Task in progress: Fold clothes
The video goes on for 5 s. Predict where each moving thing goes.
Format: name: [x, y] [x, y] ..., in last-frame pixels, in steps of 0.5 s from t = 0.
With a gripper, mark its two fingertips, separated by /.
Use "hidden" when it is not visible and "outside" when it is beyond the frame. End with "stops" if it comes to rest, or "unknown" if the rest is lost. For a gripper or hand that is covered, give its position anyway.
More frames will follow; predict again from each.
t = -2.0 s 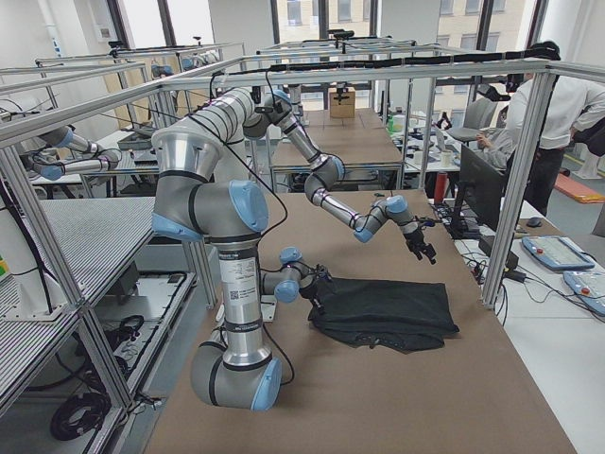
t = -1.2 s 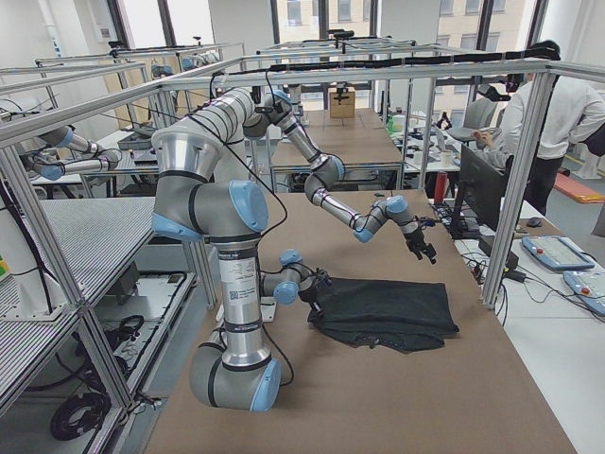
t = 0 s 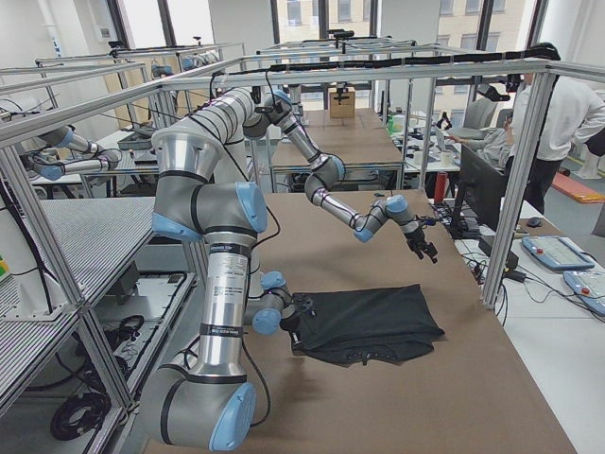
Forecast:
left gripper: [295, 343]/[299, 341] [316, 342]/[320, 340] [338, 341]/[342, 338] [354, 344]/[359, 340] [364, 352]/[368, 348] [373, 356]/[377, 353] [385, 351]/[389, 348] [394, 346]/[398, 343] [379, 341]/[384, 339] [364, 336]/[371, 336] [347, 335]/[356, 335]

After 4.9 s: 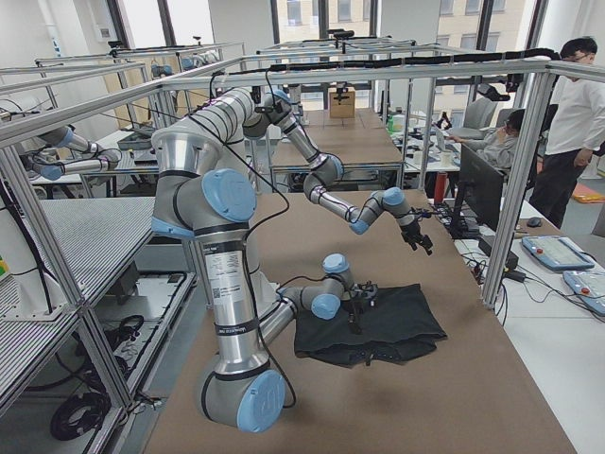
black garment: [370, 323] [370, 323] [370, 323] [370, 323] [370, 323] [371, 323] [369, 323] [364, 323] [358, 323] stops
left gripper: [353, 333]/[361, 333] [332, 340]/[342, 341] [311, 346]/[322, 348] [290, 353]/[302, 356] [293, 354]/[298, 356] [295, 344]/[299, 345] [293, 334]/[296, 335] [287, 330]/[291, 331] [281, 326]/[285, 327] stops
right gripper: [415, 250]/[430, 254] [414, 249]/[430, 254] [414, 248]/[430, 253] [413, 247]/[429, 252] [413, 247]/[429, 252] [411, 248]/[427, 252] [389, 253]/[404, 257] [349, 261]/[361, 265] [309, 270]/[319, 273] [295, 276]/[303, 279] [294, 281]/[301, 283]

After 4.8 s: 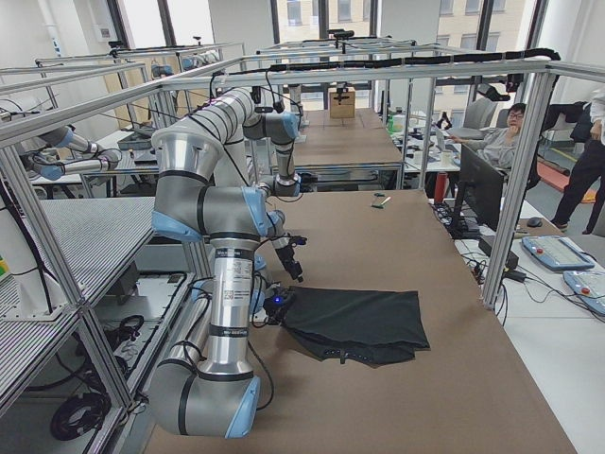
black garment: [356, 323] [356, 323] [356, 322] [355, 322] [356, 322] [361, 323] [373, 326] [384, 328] [390, 329] [395, 329] [401, 329]
left gripper: [279, 324]/[283, 325] [279, 324]/[283, 325] [279, 324]/[283, 325] [280, 323]/[284, 324] [283, 321]/[287, 322] [296, 312]/[300, 313] [343, 318]/[347, 318] [387, 324]/[391, 324] [412, 342]/[417, 341] [437, 359]/[442, 357] [462, 378]/[468, 374]
right gripper: [294, 279]/[302, 282] [294, 283]/[301, 285] [294, 286]/[300, 287] [291, 284]/[296, 285] [292, 280]/[295, 281] [308, 272]/[311, 273] [353, 269]/[356, 269] [394, 265]/[397, 265] [405, 261]/[408, 260] [415, 256]/[418, 255] [425, 251]/[428, 250]

